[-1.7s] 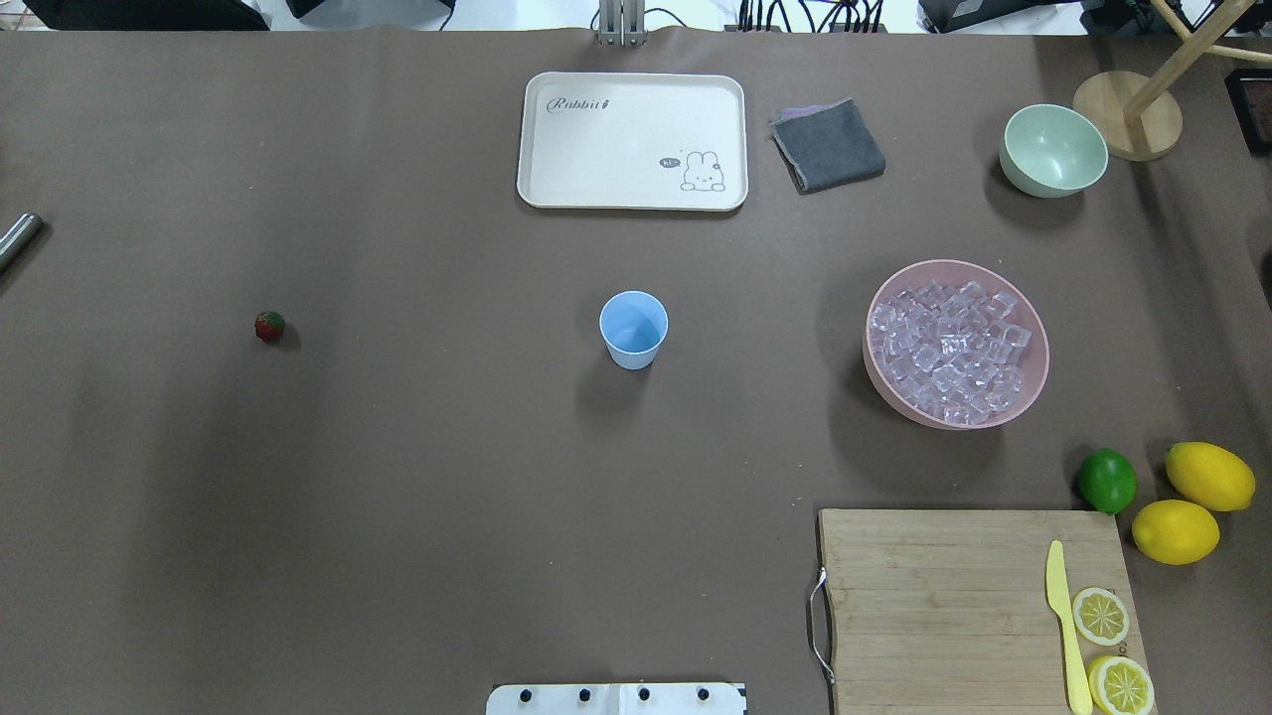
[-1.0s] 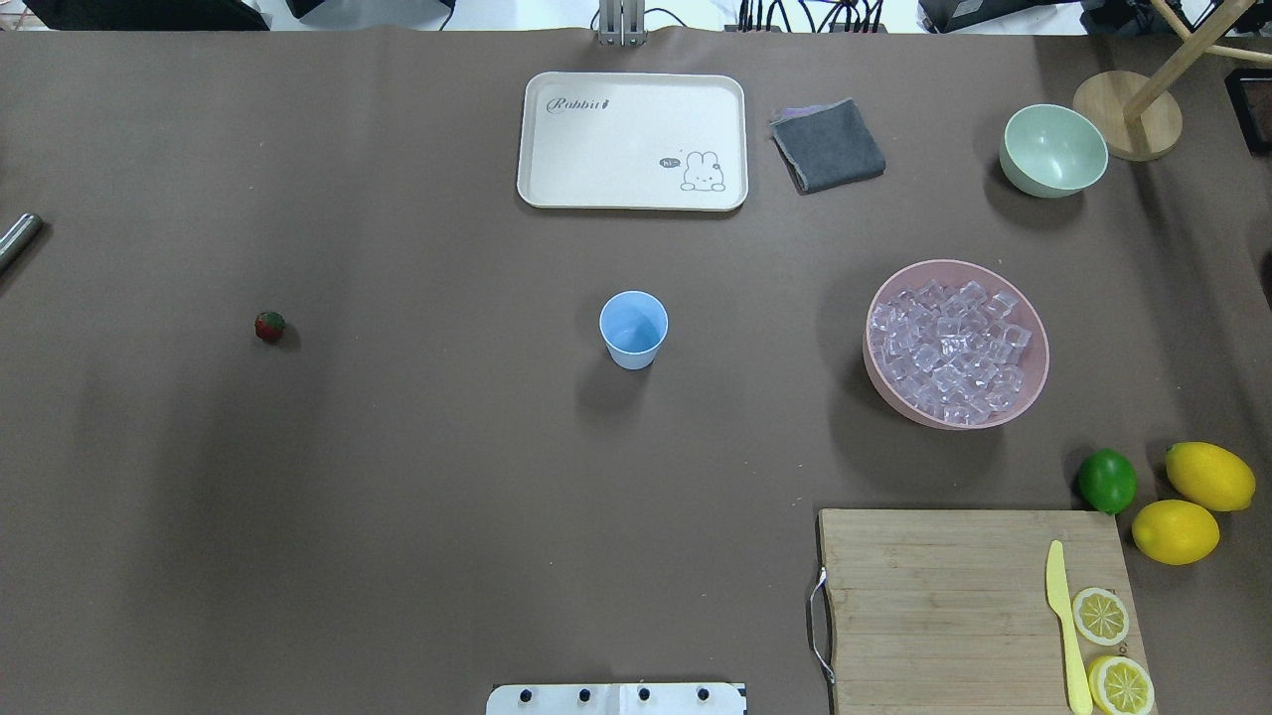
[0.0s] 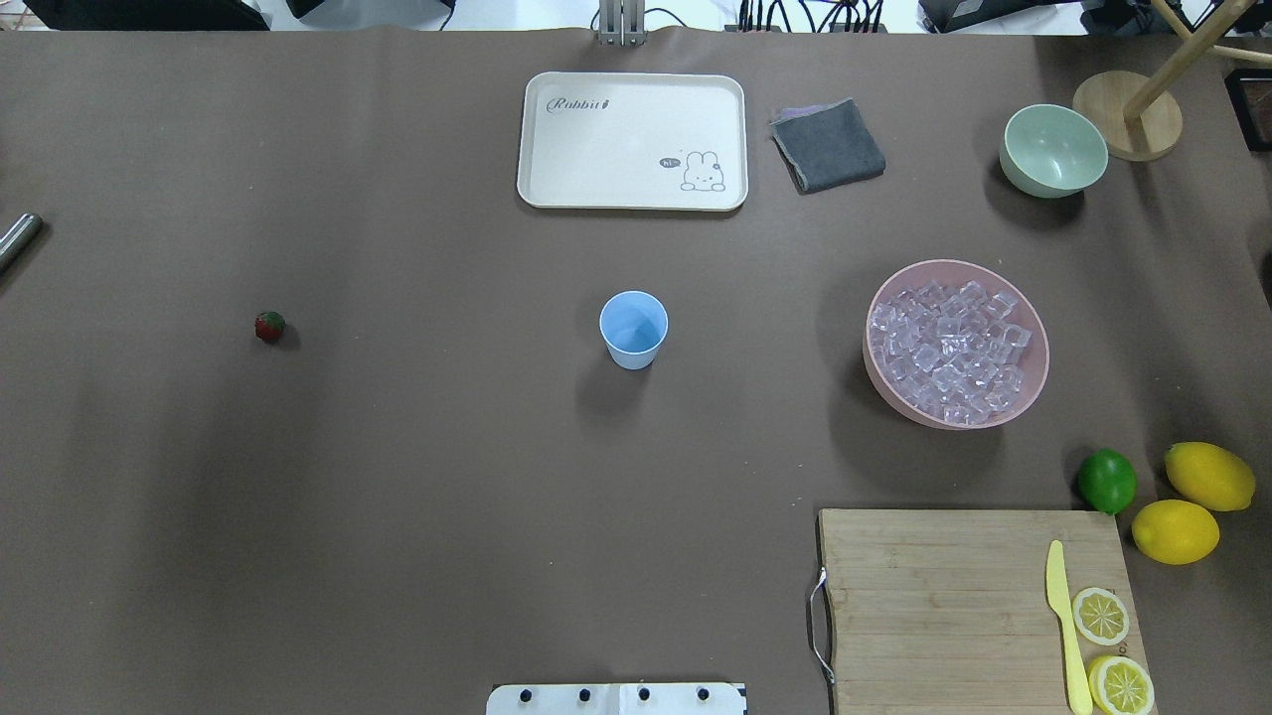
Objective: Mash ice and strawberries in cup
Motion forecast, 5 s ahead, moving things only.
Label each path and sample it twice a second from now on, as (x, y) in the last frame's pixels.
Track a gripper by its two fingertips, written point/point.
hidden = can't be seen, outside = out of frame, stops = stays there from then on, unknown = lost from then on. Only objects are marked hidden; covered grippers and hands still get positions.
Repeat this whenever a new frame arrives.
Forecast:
clear ice cube: (928, 336) (928, 336) (928, 336) (928, 336) (928, 336) (928, 336) (928, 336) (930, 336) (932, 332) (933, 320) (934, 307)
robot's right gripper: outside (1198, 190)/outside (1073, 246)/(1151, 229) (967, 290)/(1044, 275) (934, 311)/(1012, 301) (923, 330)/(1001, 323) (923, 335)/(977, 328) (930, 336)/(978, 327) (932, 337)/(973, 329) (940, 331)/(963, 327) (925, 306)/(948, 302)

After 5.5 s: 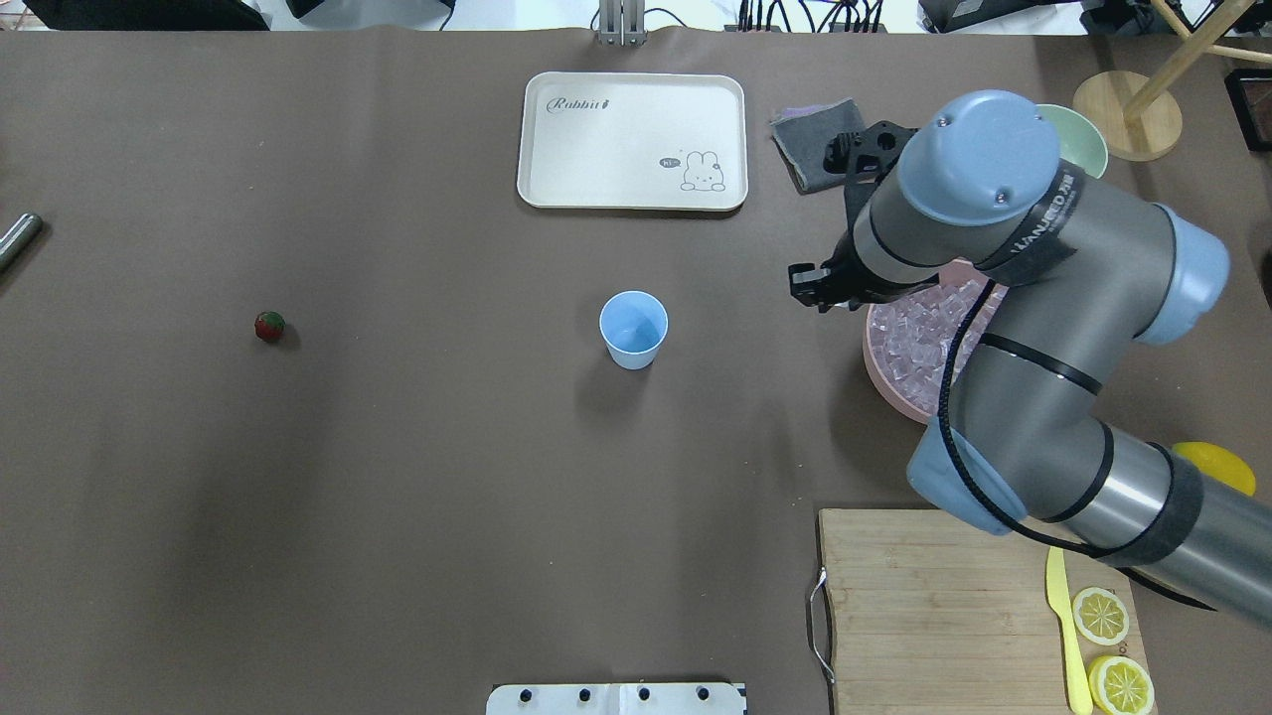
clear ice cube: (841, 302) (759, 305) (675, 320) hidden hidden (630, 340) stops
robot's right gripper: (828, 303)/(853, 301) (730, 306)/(755, 304) (673, 318)/(698, 317) (622, 319)/(645, 318) (614, 318)/(638, 318) (614, 320)/(673, 319) (717, 317)/(793, 312) (840, 324)/(915, 312) (914, 349)/(988, 333) (920, 360)/(979, 345) (925, 374)/(968, 363)

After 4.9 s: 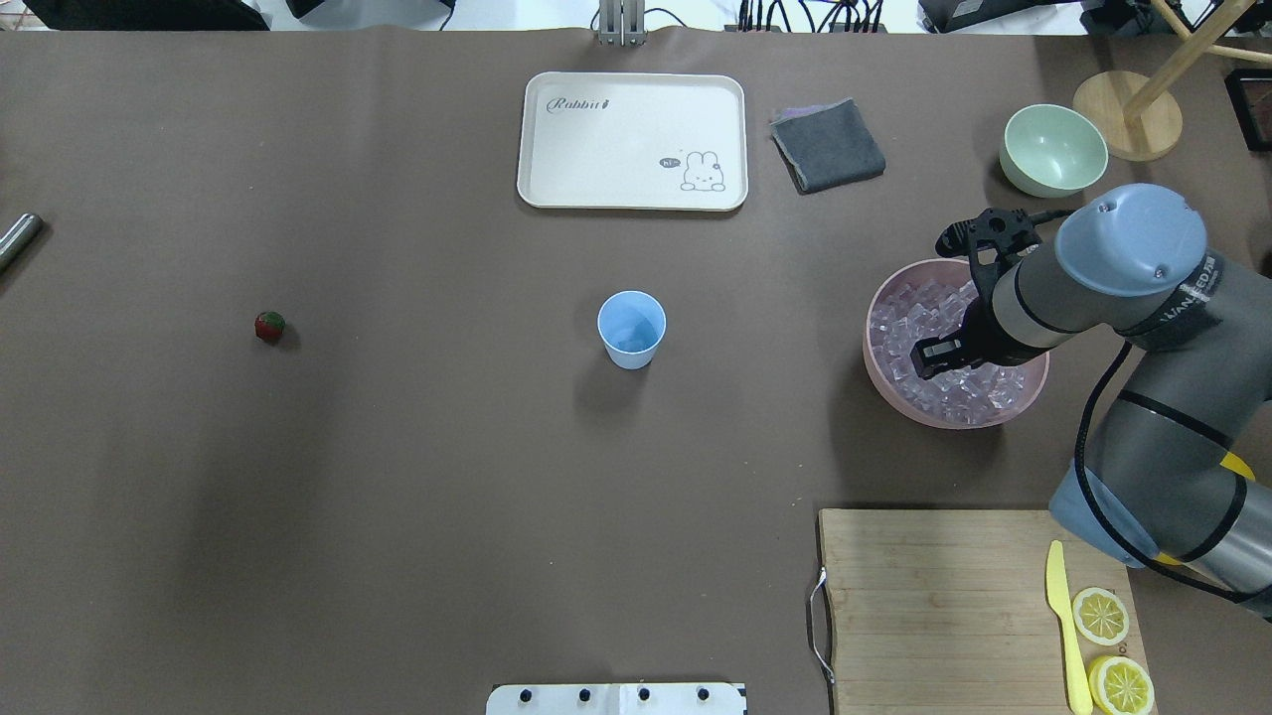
clear ice cube: (946, 379) (947, 381) (949, 383) (920, 352) (829, 316) (749, 309) (683, 307) (625, 308) (633, 327) stops
robot's right gripper: (923, 371)/(970, 359) (937, 379)/(962, 373) (937, 381)/(961, 376) (906, 339)/(931, 334) (800, 311)/(827, 308) (677, 289)/(704, 289) (622, 287)/(648, 288) (611, 294)/(636, 295) (608, 300)/(674, 300) (742, 312)/(818, 301) (890, 330)/(961, 307)

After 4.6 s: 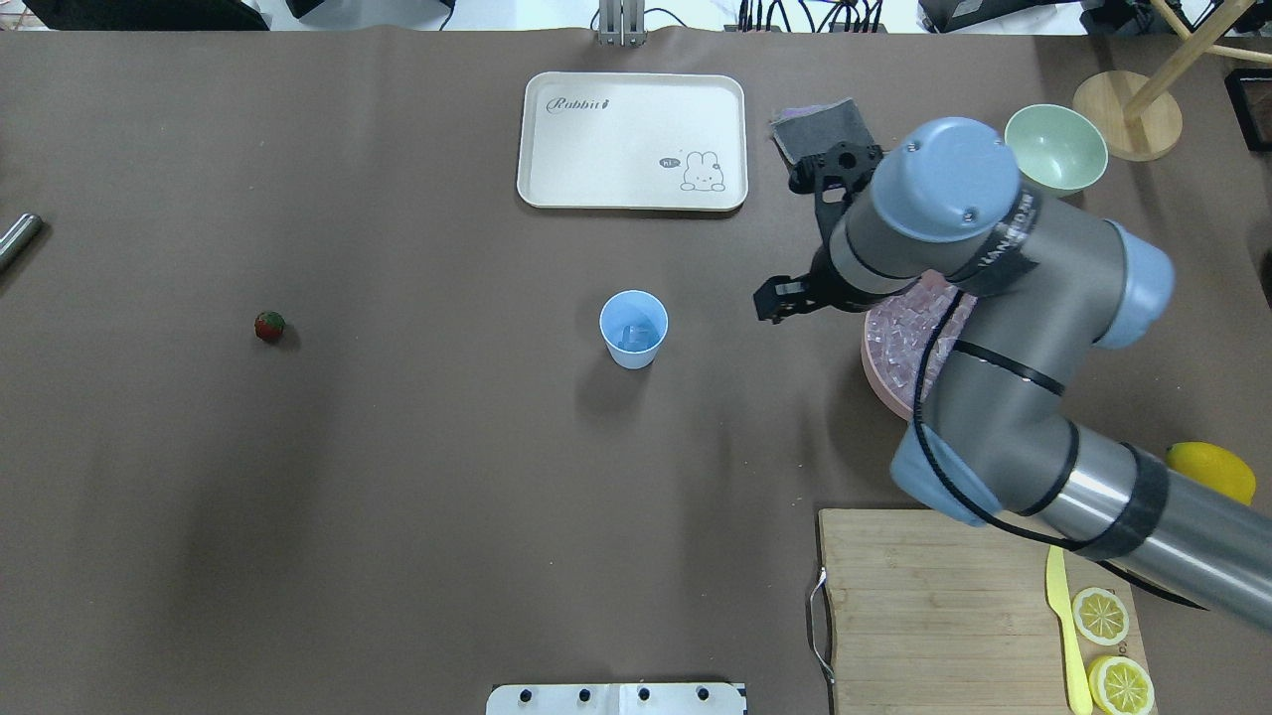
clear ice cube: (924, 352) (924, 352) (924, 352) (924, 352) (924, 352) (924, 352) (925, 350) (925, 349) (926, 348) (901, 328) (874, 307)
robot's right gripper: (777, 314)/(853, 300) (903, 335)/(972, 312) (921, 345)/(978, 325) (900, 350)/(949, 334) (911, 334)/(961, 320) (920, 329)/(971, 316) (916, 335)/(958, 323) (922, 338)/(963, 327) (928, 338)/(952, 330) (931, 325)/(952, 319) (887, 300)/(909, 293)

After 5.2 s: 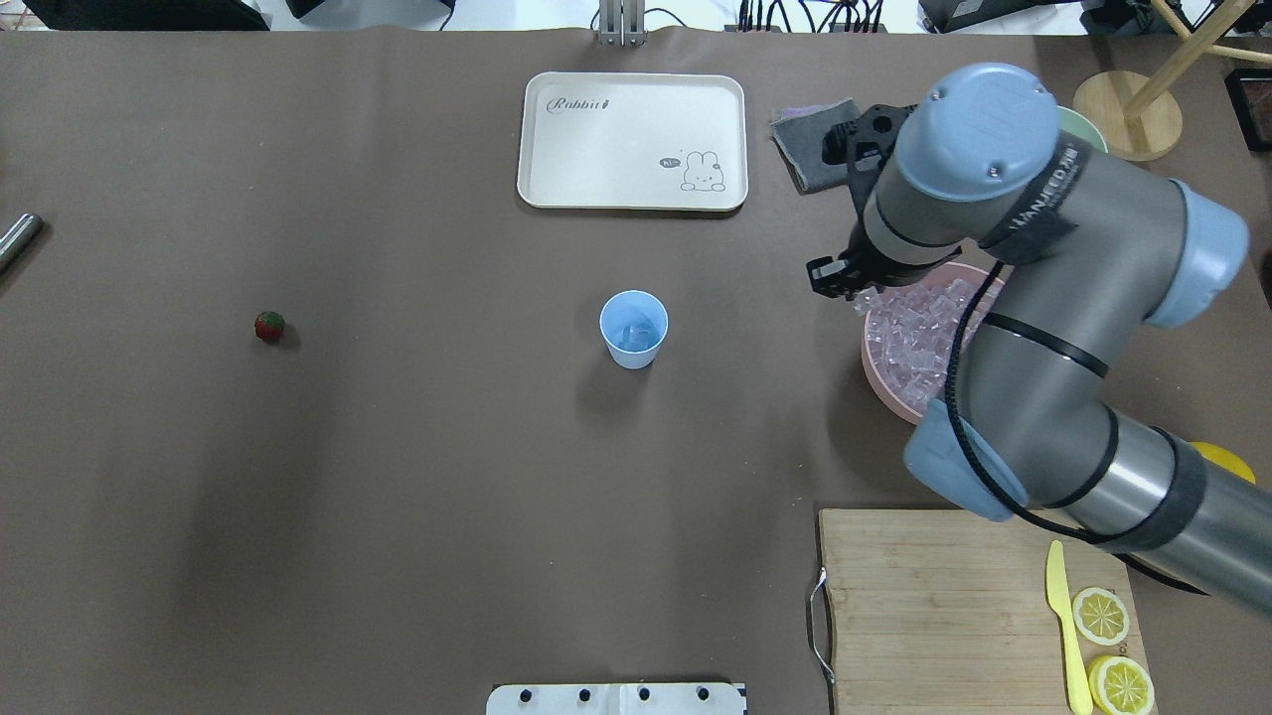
clear ice cube: (865, 300) (728, 298) (625, 292) (625, 308) (626, 322) (625, 330) stops
robot's left gripper: outside outside outside outside outside outside outside outside/(48, 199) (153, 244)/(224, 261) (220, 282)/(287, 302) (222, 286)/(287, 306)
robot's right gripper: (852, 292)/(875, 286) (715, 286)/(738, 284) (624, 285)/(647, 285) (612, 291)/(634, 291) (624, 310)/(647, 309) (616, 316)/(691, 313) (757, 315)/(839, 302) (887, 284)/(970, 264) (1015, 258)/(1096, 229) (1132, 225)/(1208, 194) (1256, 226)/outside

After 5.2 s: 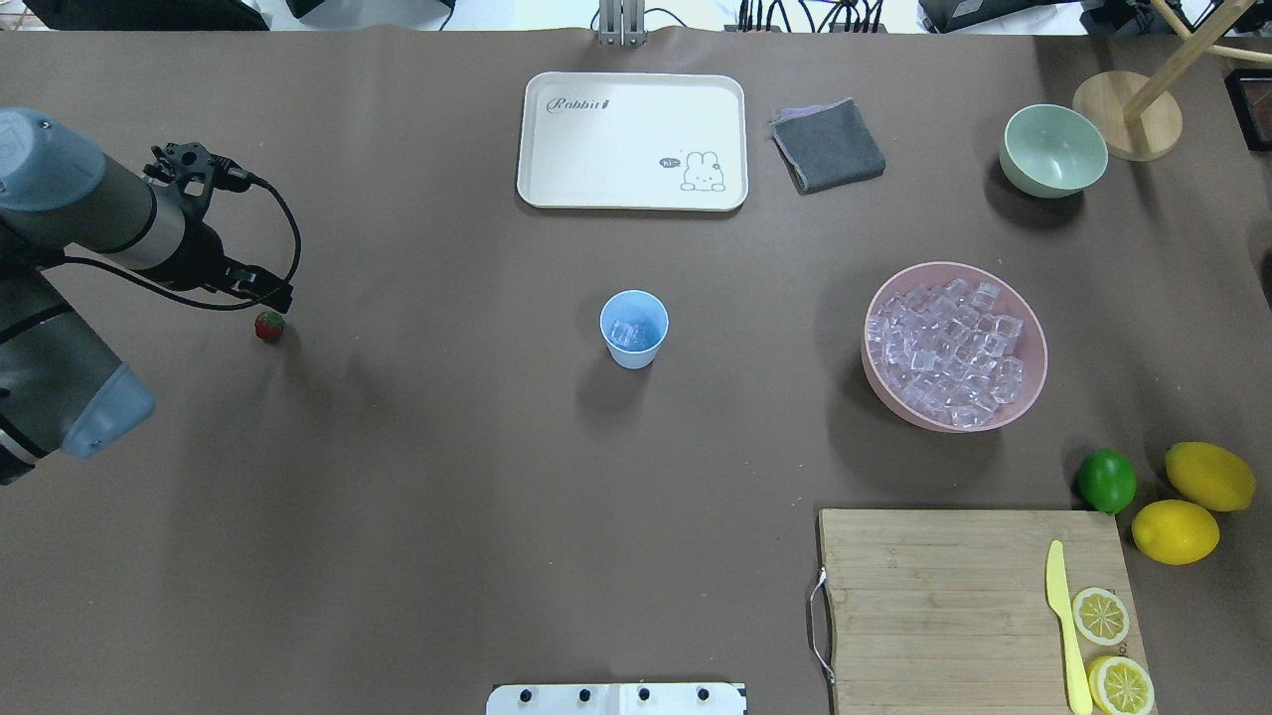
red strawberry: (270, 326) (270, 326) (270, 326) (270, 326) (270, 326) (272, 327) (310, 295) (361, 258) (466, 239) (569, 285) (606, 306)
robot's left gripper: (223, 287)/(287, 306) (224, 288)/(288, 307) (226, 288)/(290, 308) (235, 303)/(298, 322) (251, 309)/(306, 326) (273, 317)/(294, 323) (295, 298)/(315, 304) (362, 246)/(384, 252) (462, 230)/(486, 234) (572, 276)/(596, 281) (610, 302)/(634, 306)

